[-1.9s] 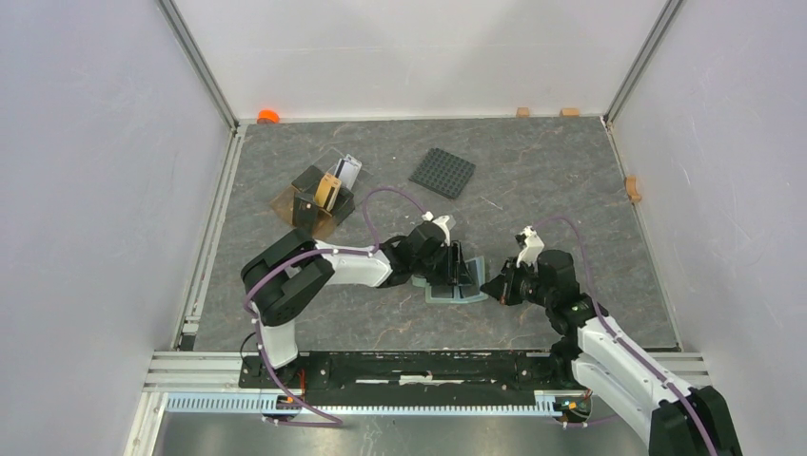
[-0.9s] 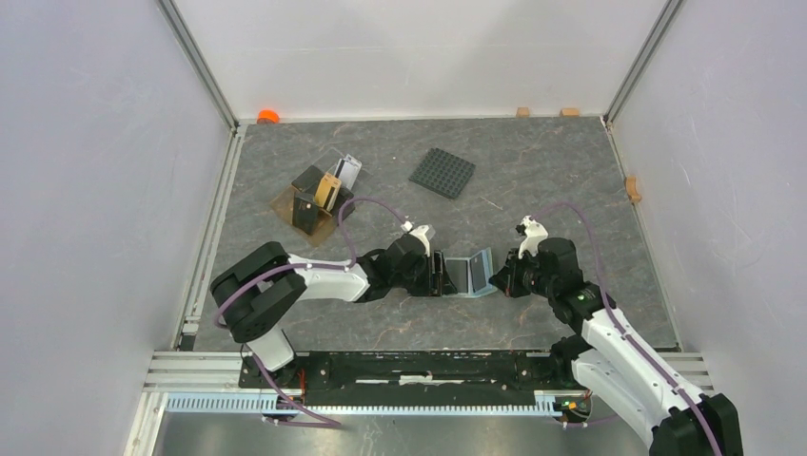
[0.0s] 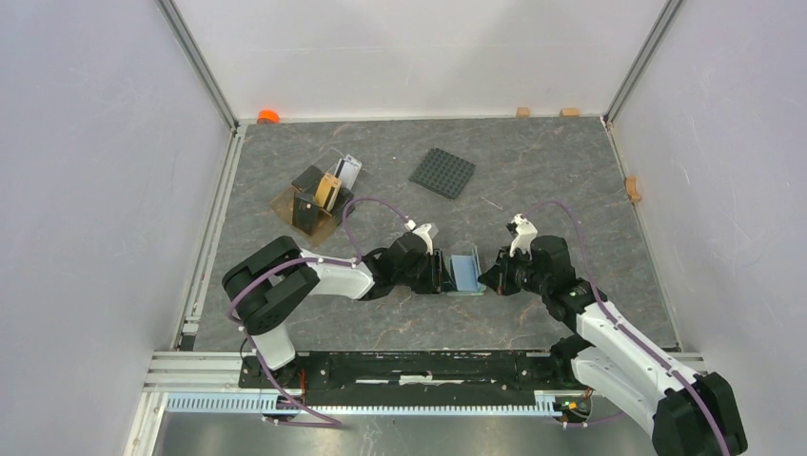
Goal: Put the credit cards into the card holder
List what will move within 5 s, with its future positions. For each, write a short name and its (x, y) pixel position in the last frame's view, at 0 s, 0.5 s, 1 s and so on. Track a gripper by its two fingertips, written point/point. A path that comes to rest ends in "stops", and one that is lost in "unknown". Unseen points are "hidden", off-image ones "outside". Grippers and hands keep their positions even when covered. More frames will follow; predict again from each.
black credit card: (304, 214) hidden hidden hidden (304, 214) (304, 214) (307, 214) (306, 213) (303, 213) (305, 213) (364, 237)
robot's left gripper: (447, 288)/(456, 288) (423, 282)/(443, 282) (334, 226)/(366, 219) (290, 225)/(321, 214) (296, 211)/(325, 200) (304, 210)/(332, 200) (311, 208)/(328, 202) (312, 203)/(318, 201) (303, 204)/(303, 204) (290, 193)/(290, 193) (376, 200)/(376, 200)
robot's right gripper: (480, 277)/(480, 277) (502, 275)/(503, 275) (502, 275)/(531, 274) (496, 284)/(524, 282) (490, 282)/(518, 279) (489, 283)/(516, 279) (489, 283)/(516, 279) (489, 282)/(515, 278) (489, 281)/(515, 277) (497, 274)/(527, 271) (479, 256)/(502, 242)

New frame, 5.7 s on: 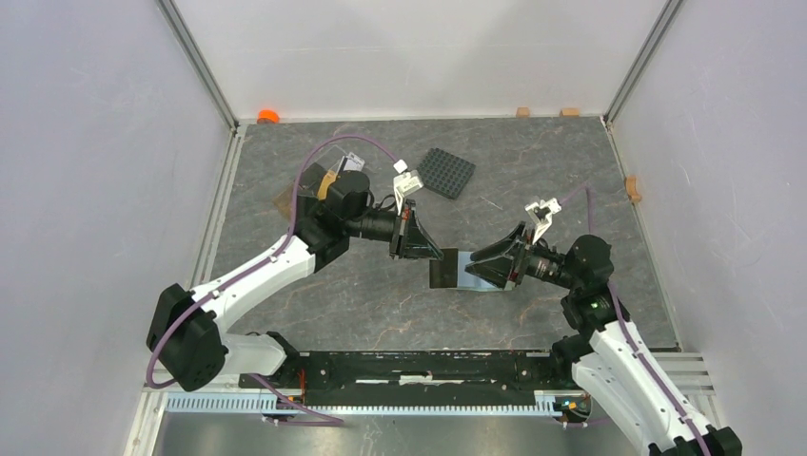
black credit card: (444, 268) (456, 267) (483, 261) (489, 272) (488, 265) (487, 266) (486, 271) (487, 263) (485, 266) stops
robot's left gripper: (443, 256)/(443, 256) (447, 254)/(448, 256) (426, 260)/(445, 264) (428, 272)/(443, 274) (432, 275)/(440, 276) (433, 275)/(438, 275) (438, 280)/(439, 280) stops
robot's right gripper: (466, 266)/(470, 256) (451, 271)/(451, 271) (492, 266)/(492, 266) (491, 275)/(491, 275) (491, 268)/(491, 268) (489, 269)/(489, 269) (488, 274)/(488, 274) (489, 266)/(489, 266) (486, 269)/(486, 269) stops

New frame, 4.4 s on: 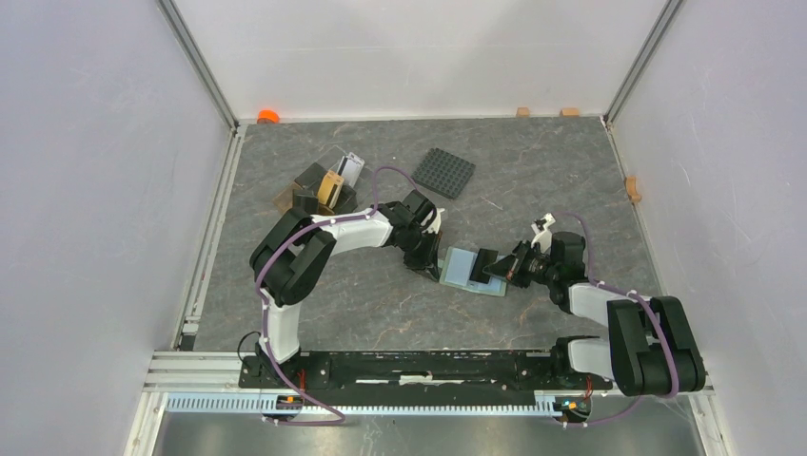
black credit card: (483, 266) (482, 270) (478, 270) (477, 273) (474, 272) (469, 270) (464, 269) (464, 267) (473, 263) (480, 260) (474, 263)
robot's right gripper: (485, 269)/(485, 269) (483, 273)/(483, 273) (480, 273)/(480, 273) (480, 277)/(480, 277) (476, 275)/(476, 275) (472, 274)/(472, 274) (467, 273)/(467, 273) (461, 269)/(461, 269) (468, 260)/(475, 261) (473, 260)/(490, 258) (465, 269)/(482, 263)

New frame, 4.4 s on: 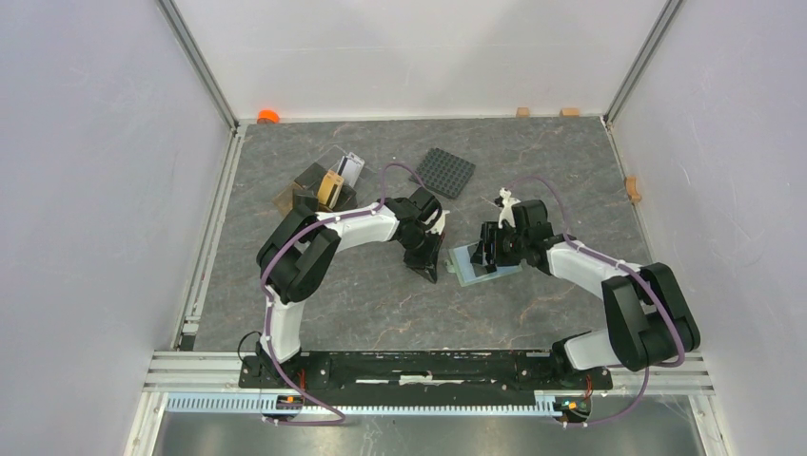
light blue and green card holder: (483, 262) (480, 263) (477, 264) (474, 264) (468, 266) stops
black credit card: (480, 260) (474, 262) (468, 265) (461, 267) (454, 265) stops
robot's left gripper: (435, 281)/(435, 281) (442, 280)/(442, 280) (445, 280)/(445, 280) (444, 280)/(444, 280) (421, 240)/(431, 241) (334, 188)/(363, 182) (294, 200)/(323, 190) (302, 211)/(330, 201) (313, 209)/(326, 205) (314, 206)/(323, 203) (314, 202)/(317, 201)
robot's right gripper: (473, 259)/(489, 259) (466, 268)/(484, 261) (456, 275)/(472, 266) (448, 277)/(465, 266) (450, 266)/(473, 252) (461, 251)/(489, 237) (458, 258)/(485, 244) stops

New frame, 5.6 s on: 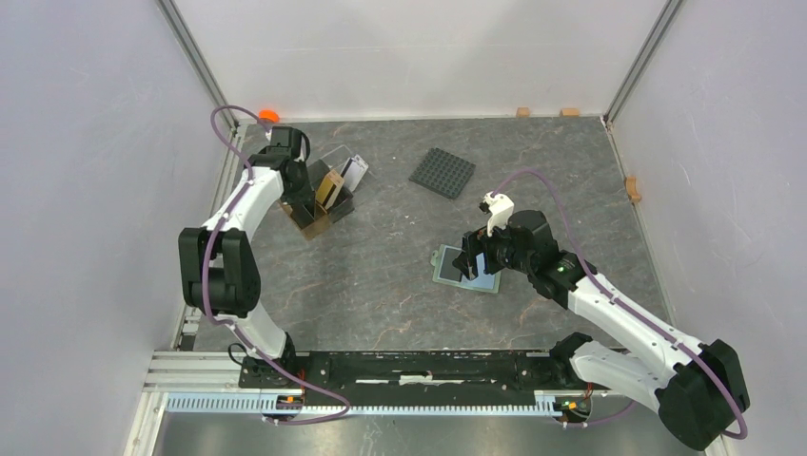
black credit card with chip: (303, 212) (303, 212) (303, 212) (301, 212) (297, 212) (292, 212) (285, 212) (278, 209) (267, 199) (344, 206) (439, 236)
robot's left gripper: (304, 201)/(304, 201) (298, 208)/(307, 205) (300, 218)/(314, 214) (297, 218)/(308, 216) (297, 217)/(303, 216) (289, 218)/(294, 217) (280, 219)/(284, 218) (273, 220)/(274, 220) (269, 214)/(269, 214) (300, 178)/(300, 178) (432, 232)/(432, 232)
robot's right gripper: (454, 261)/(479, 248) (453, 262)/(478, 248) (453, 262)/(478, 248) (453, 262)/(478, 248) (453, 261)/(478, 247) (453, 260)/(477, 247) (453, 260)/(477, 247) (453, 260)/(477, 247) (454, 260)/(478, 247) (465, 252)/(494, 239) (467, 244)/(489, 227)

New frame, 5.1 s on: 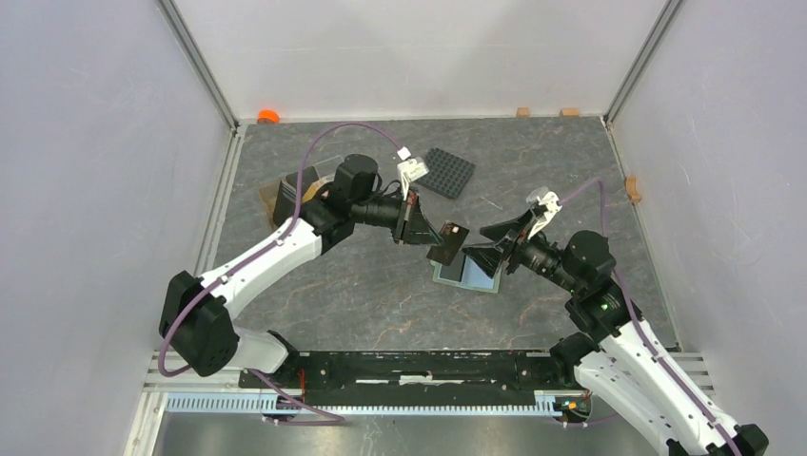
black credit card with chip: (448, 244) (451, 254) (453, 266) (455, 267) (456, 270) (451, 269) stops
robot's left gripper: (442, 241)/(442, 241) (452, 250)/(452, 252) (453, 262)/(453, 262) (455, 266)/(455, 266) (457, 270)/(457, 270) (450, 266)/(450, 266) stops
robot's right gripper: (463, 245)/(479, 229) (460, 244)/(460, 244) (456, 254)/(466, 242) (492, 261)/(517, 259) (489, 278)/(508, 278) (483, 273)/(494, 274) (485, 276)/(485, 276) stops

